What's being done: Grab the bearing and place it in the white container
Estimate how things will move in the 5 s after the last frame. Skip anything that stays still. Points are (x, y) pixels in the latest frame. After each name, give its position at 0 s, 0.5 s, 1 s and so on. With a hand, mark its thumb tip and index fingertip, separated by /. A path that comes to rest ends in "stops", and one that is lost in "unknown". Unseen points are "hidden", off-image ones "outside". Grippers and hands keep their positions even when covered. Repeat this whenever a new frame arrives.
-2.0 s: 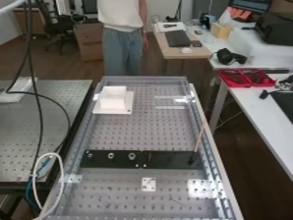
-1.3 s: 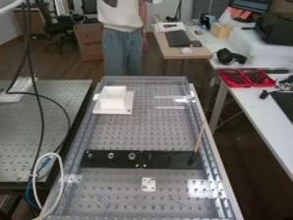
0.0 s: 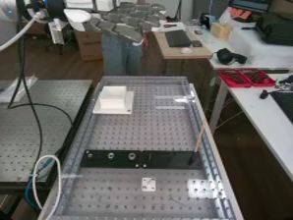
robot hand: (164, 9)/(163, 22) (159, 47)/(160, 59) (154, 73)/(153, 84) (146, 113)/(148, 123) (137, 135)/(150, 145) (138, 140)/(157, 155) (141, 140)/(161, 155) (141, 143)/(163, 159) (141, 147)/(163, 166) stops
human hand, black glove on the left: outside outside (121, 2)/(128, 5) (119, 16)/(127, 20) (123, 24)/(130, 27) (125, 26)/(133, 30) (126, 27)/(135, 31) (127, 29)/(135, 33) (129, 32)/(137, 38) stops
human hand, bare on the right: (143, 46)/(145, 50) outside (138, 48)/(141, 52) (133, 47)/(136, 51) stops

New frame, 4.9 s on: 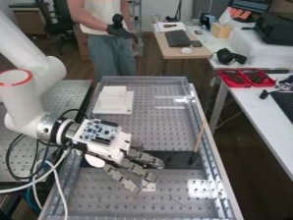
robot hand: (142, 148)/(164, 166) (143, 148)/(164, 167) (143, 148)/(164, 167) (143, 150)/(164, 167) (143, 151)/(165, 168) (145, 151)/(166, 167) (143, 130)/(166, 141) (140, 114)/(164, 122) (137, 106)/(158, 114) (133, 98)/(152, 106) (129, 90)/(146, 98)
human hand, black glove on the left: (129, 33)/(136, 37) (130, 34)/(137, 38) (130, 34)/(137, 38) (130, 34)/(137, 38) (130, 34)/(137, 38) (130, 34)/(138, 37) (127, 21)/(135, 24) (124, 13)/(132, 16) (122, 13)/(130, 16) (120, 13)/(128, 16) (118, 13)/(125, 16)
human hand, bare on the right: (133, 45)/(135, 49) (133, 45)/(135, 50) (133, 45)/(135, 50) (133, 45)/(135, 50) (133, 45)/(135, 50) (133, 45)/(135, 50) (132, 45)/(134, 49) (130, 44)/(133, 49) (130, 44)/(132, 48) (129, 43)/(131, 46) (129, 42)/(131, 45)

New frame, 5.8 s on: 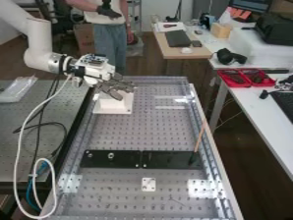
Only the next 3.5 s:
robot hand: (123, 78)/(136, 86) (129, 73)/(142, 81) (137, 64)/(150, 72) (166, 33)/(177, 40) (187, 26)/(200, 32) (190, 28)/(203, 36) (191, 31)/(205, 40) (192, 33)/(206, 42)
human hand, bare on the right: (128, 41)/(130, 44) (145, 37)/(150, 38) (161, 33)/(168, 32) (160, 29)/(168, 30) outside outside outside outside

